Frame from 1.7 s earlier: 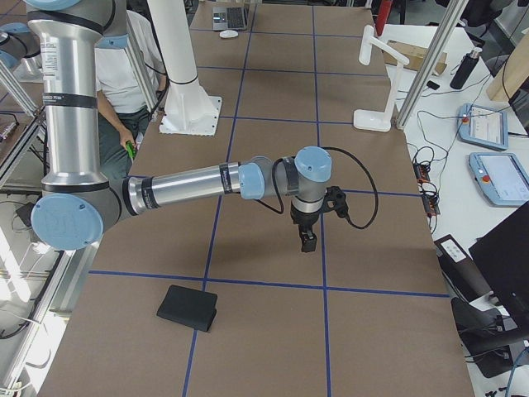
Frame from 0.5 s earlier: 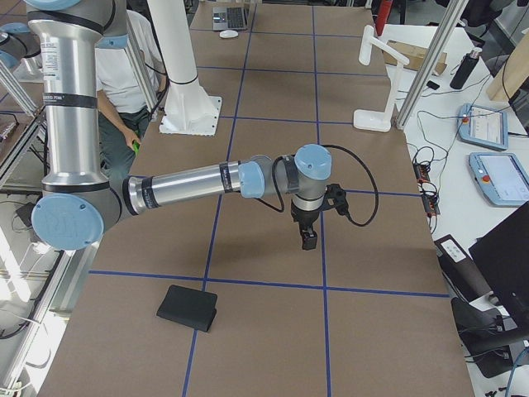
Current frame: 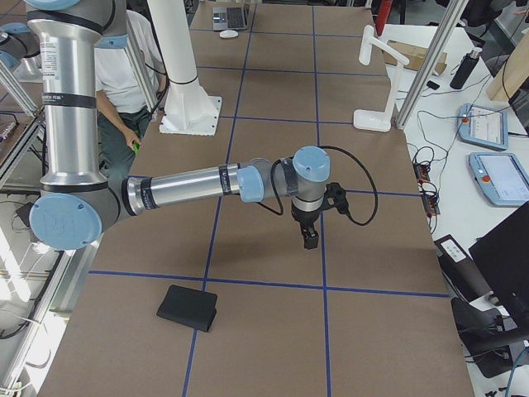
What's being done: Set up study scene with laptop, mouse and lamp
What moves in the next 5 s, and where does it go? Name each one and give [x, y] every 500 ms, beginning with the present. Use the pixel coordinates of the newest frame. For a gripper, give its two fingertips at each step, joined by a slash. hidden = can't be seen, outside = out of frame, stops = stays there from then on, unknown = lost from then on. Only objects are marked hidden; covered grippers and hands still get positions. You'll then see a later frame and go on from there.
grey laptop: [232, 17] [232, 17] [232, 17] [232, 17] [232, 17] [232, 17] [232, 17] [232, 17] [234, 16] [241, 14] [248, 12]
robot's right gripper: [299, 221]/[308, 246] [298, 219]/[307, 244] [294, 219]/[303, 244] [291, 220]/[300, 246] [290, 220]/[299, 245] [290, 219]/[299, 245] stops

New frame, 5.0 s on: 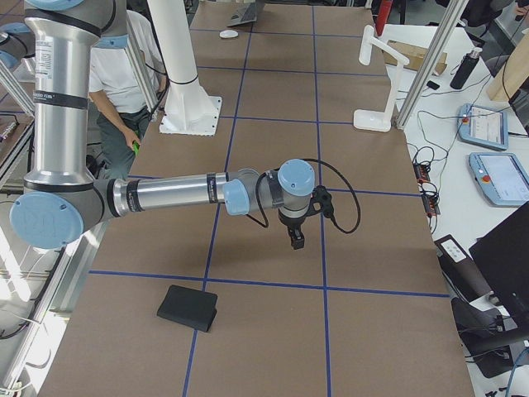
grey laptop: [247, 12] [271, 14] [292, 18] [291, 43] [289, 69] [292, 90] [300, 103] [305, 103] [309, 103] stops
robot's left gripper: outside outside outside outside [300, 20]/[301, 20] [308, 42]/[309, 42] [322, 59]/[323, 59] [328, 62]/[330, 62] [331, 61]/[332, 61] stops

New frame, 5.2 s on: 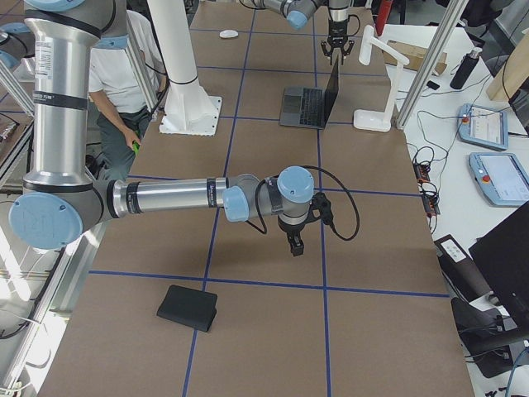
robot's left gripper: [330, 58]/[338, 57] [306, 35]/[324, 34] [287, 19]/[296, 22] [285, 2]/[285, 8] outside/[285, 2] outside/[286, 1] stops
robot's right gripper: [286, 224]/[294, 250] [276, 233]/[282, 259] [249, 260]/[257, 287] [231, 284]/[245, 309] [230, 283]/[245, 307] [219, 293]/[233, 317] [207, 291]/[220, 315] [207, 288]/[220, 312] [208, 295]/[223, 316] [201, 298]/[215, 320] [197, 299]/[210, 321]

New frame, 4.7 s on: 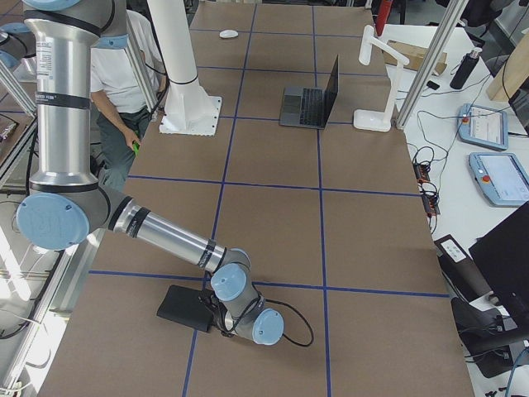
black mouse pad: [188, 307] [187, 306] [186, 306] [185, 304] [183, 302] [183, 301] [183, 301] [183, 300] [183, 299] [193, 288] [214, 269]
robot's right gripper: [199, 298]/[213, 321] [196, 298]/[209, 320] [197, 294]/[209, 316] [196, 289]/[207, 311] [196, 281]/[205, 304] [197, 275]/[205, 299] [198, 274]/[206, 296] [198, 272]/[206, 293] [198, 275]/[203, 288] [202, 280]/[202, 280] [218, 248]/[218, 248]

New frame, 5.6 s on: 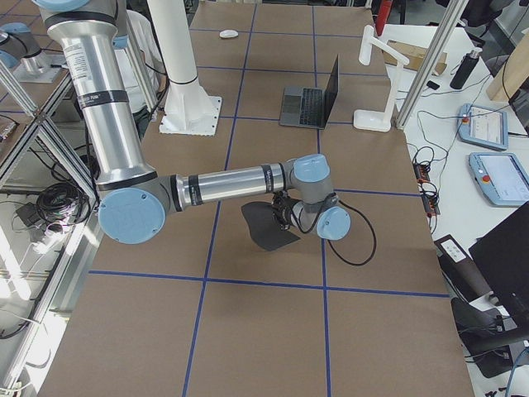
black mouse pad: [269, 226] [281, 202] [291, 182] [295, 172] [296, 167] [296, 163] stops
robot's right gripper: [269, 205]/[269, 206] [287, 173]/[287, 173] [303, 159]/[303, 159] [312, 147]/[312, 147] [315, 140]/[315, 141] [311, 138]/[311, 138] [310, 136]/[310, 139] [314, 124]/[314, 140] [319, 116]/[320, 132] [319, 124]/[319, 141] [304, 138]/[300, 157]

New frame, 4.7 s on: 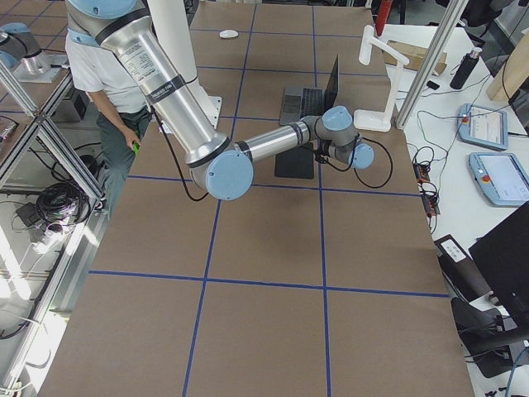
robot's left gripper: outside outside outside outside outside/[267, 1] outside/[256, 4] [249, 0]/[251, 6] [248, 3]/[250, 8] [249, 6]/[252, 11] [250, 12]/[252, 19] [243, 17]/[246, 24]
robot's right gripper: [313, 131]/[312, 150] [299, 144]/[294, 163] [289, 162]/[286, 181] [296, 191]/[300, 212] [306, 206]/[315, 230] [310, 219]/[319, 244] stops

